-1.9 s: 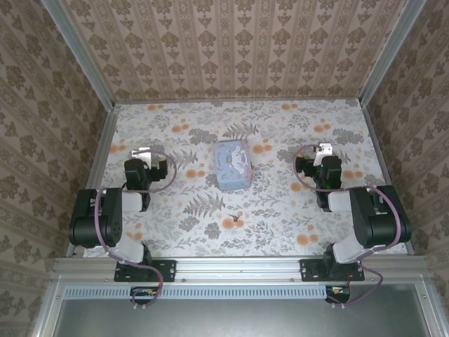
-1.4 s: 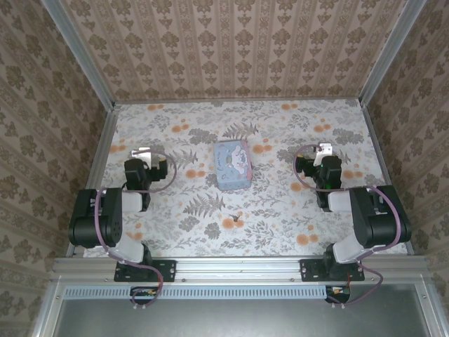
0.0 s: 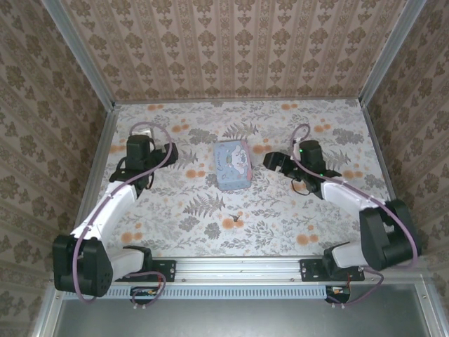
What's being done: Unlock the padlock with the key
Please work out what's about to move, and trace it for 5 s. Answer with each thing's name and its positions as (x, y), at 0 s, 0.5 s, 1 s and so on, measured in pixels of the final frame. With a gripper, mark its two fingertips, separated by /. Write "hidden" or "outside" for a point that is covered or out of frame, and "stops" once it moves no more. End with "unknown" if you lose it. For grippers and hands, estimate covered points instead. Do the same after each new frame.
blue cartoon tin box: (233, 165) (227, 166) (215, 167) (213, 167) (216, 166) (224, 166) (233, 167) (236, 168) stops
small blue padlock: (252, 166) hidden hidden hidden (229, 179) (231, 180) (236, 184) (239, 185) (239, 185) hidden hidden
robot's left gripper: (146, 154)/(170, 148) (155, 152)/(178, 145) (160, 155)/(182, 146) (181, 177)/(202, 167) (190, 178)/(210, 168) (203, 161)/(223, 153) (212, 162)/(233, 156) (193, 154)/(213, 146) (182, 182)/(202, 174) stops
robot's right gripper: (266, 159)/(282, 165) (234, 176)/(249, 181) (212, 179)/(227, 181) (233, 138)/(249, 142) (224, 144)/(238, 150) (236, 157)/(248, 163) (249, 155)/(261, 164) (255, 167)/(268, 171) (242, 217)/(252, 212) (232, 217)/(241, 211) (230, 220)/(237, 213)

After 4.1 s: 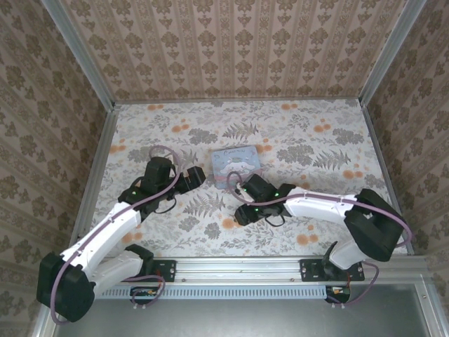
small metal key: (236, 218) hidden hidden hidden hidden hidden (237, 177) (238, 175) (239, 174) (240, 173) (242, 171)
robot's left gripper: (182, 183)/(202, 175) (182, 185)/(202, 176) (181, 185)/(201, 176) (181, 186)/(201, 176) (184, 187)/(204, 177) (214, 182)/(230, 176) (230, 170)/(238, 167) (235, 167)/(239, 164) (238, 170)/(241, 168) (242, 170)/(243, 169) (242, 169)/(242, 169)
robot's right gripper: (239, 218)/(249, 212) (232, 217)/(240, 211) (230, 219)/(237, 213) (234, 214)/(234, 213) (240, 209)/(241, 208) (240, 186)/(241, 186) (238, 178)/(238, 178) (238, 178)/(238, 178) (239, 176)/(239, 176) (240, 177)/(240, 177) (244, 176)/(247, 178)

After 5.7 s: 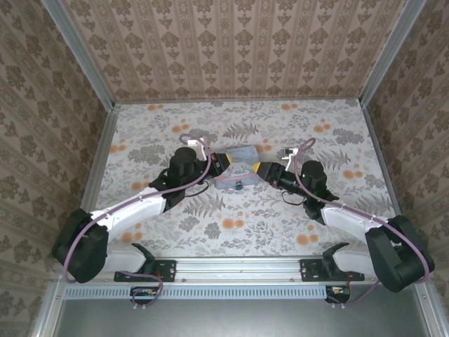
small metal key: (231, 158) (233, 158) (230, 158) (230, 157) (230, 157) (230, 157) (229, 158) (229, 159) (229, 162) (233, 162) (247, 156)
robot's left gripper: (230, 158)/(230, 158) (231, 156)/(231, 156) (229, 154)/(229, 154) (228, 153)/(228, 153) (228, 152)/(228, 152) (228, 152)/(228, 152) (228, 151)/(228, 151) (228, 151)/(228, 151) (228, 155)/(228, 155) (227, 156)/(228, 155) (206, 172)/(223, 166)
robot's right gripper: (253, 166)/(257, 170) (238, 161)/(241, 164) (231, 163)/(232, 165) (229, 161)/(230, 163) (229, 160)/(229, 161) (229, 161)/(229, 162) (229, 162)/(230, 163) (229, 162)/(229, 162) (231, 165)/(231, 165) (232, 164)/(232, 164) (250, 155)/(250, 155)

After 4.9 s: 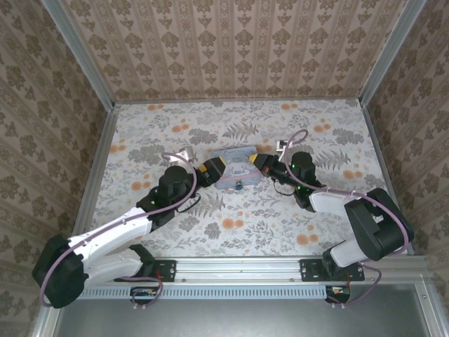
blue cartoon tin box: (236, 168) (236, 168) (236, 168) (236, 164) (237, 161) (238, 159) stops
small blue padlock: (239, 185) (239, 185) (239, 185) (240, 184) (241, 181) hidden hidden hidden hidden hidden (243, 177)
robot's left gripper: (208, 166)/(222, 160) (222, 191)/(243, 194) (232, 193)/(250, 197) (236, 186)/(254, 191) (235, 182)/(253, 187) (237, 177)/(253, 179) (240, 176)/(251, 176) (243, 179)/(251, 178) (242, 179)/(252, 178) (242, 178)/(248, 177) (243, 178)/(244, 178)

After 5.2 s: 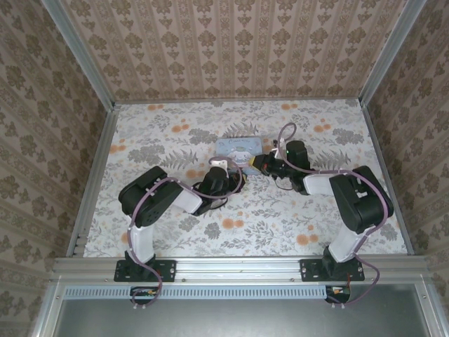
blue cartoon tin box: (239, 157) (240, 157) (243, 159) (247, 159) stops
small blue padlock: (243, 177) (245, 177) (247, 178) (251, 178) stops
small metal key: (248, 160) (254, 173) (259, 192) (259, 192) (257, 186) (256, 181) (256, 180) (257, 181) (258, 184) (257, 182) (257, 180)
robot's right gripper: (250, 162)/(250, 162) (257, 171)/(257, 171) (262, 194)/(262, 195) (262, 194)/(262, 194) (260, 188)/(260, 188) (259, 182)/(259, 182) (259, 181)/(259, 181) (260, 182)/(260, 182) (261, 187)/(261, 187) (260, 183)/(260, 184) (260, 181)/(260, 182)

